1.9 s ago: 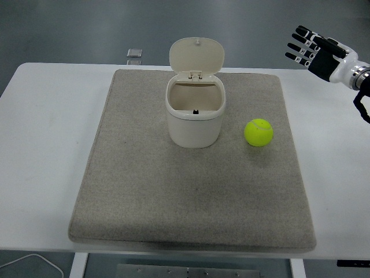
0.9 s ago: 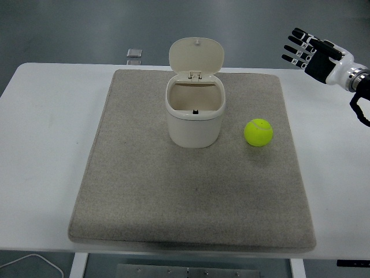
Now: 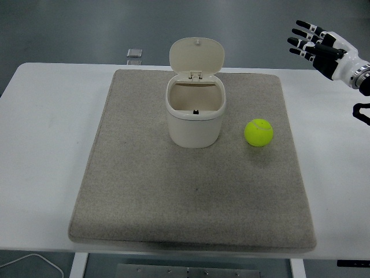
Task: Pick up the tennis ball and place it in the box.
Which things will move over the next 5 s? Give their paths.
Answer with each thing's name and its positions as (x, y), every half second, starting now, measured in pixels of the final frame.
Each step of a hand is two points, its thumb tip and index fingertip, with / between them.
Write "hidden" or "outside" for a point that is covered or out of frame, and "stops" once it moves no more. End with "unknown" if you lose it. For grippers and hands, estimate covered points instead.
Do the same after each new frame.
yellow tennis ball: (258, 133) (258, 133) (258, 133) (257, 132) (255, 132) (254, 131) (257, 130) (258, 129) (259, 130) (261, 130) (263, 117)
black and white robot hand: (288, 40)/(297, 22) (278, 71)/(278, 37) (269, 124)/(251, 86) (262, 143)/(240, 109) (260, 147)/(238, 115) (254, 148)/(235, 121) (253, 146)/(235, 123) (257, 147)/(238, 122) (259, 148)/(240, 124) (260, 147)/(243, 128) (262, 135)/(243, 114)

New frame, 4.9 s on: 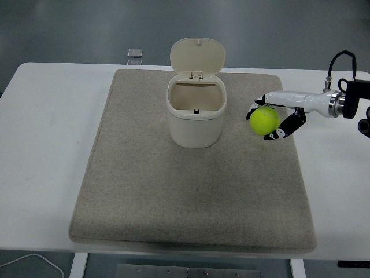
yellow tennis ball: (265, 121) (256, 100) (220, 84) (216, 83) (208, 85) (206, 86) (199, 104) (190, 109) stops
black and white robot hand: (264, 138)/(246, 119) (255, 122)/(233, 98) (217, 107)/(197, 81) (212, 104)/(194, 80) (204, 105)/(187, 82) (203, 106)/(183, 80) (203, 105)/(182, 78) (227, 111)/(201, 80) (256, 81)/(244, 53) (262, 53)/(265, 34) (269, 36)/(274, 25)

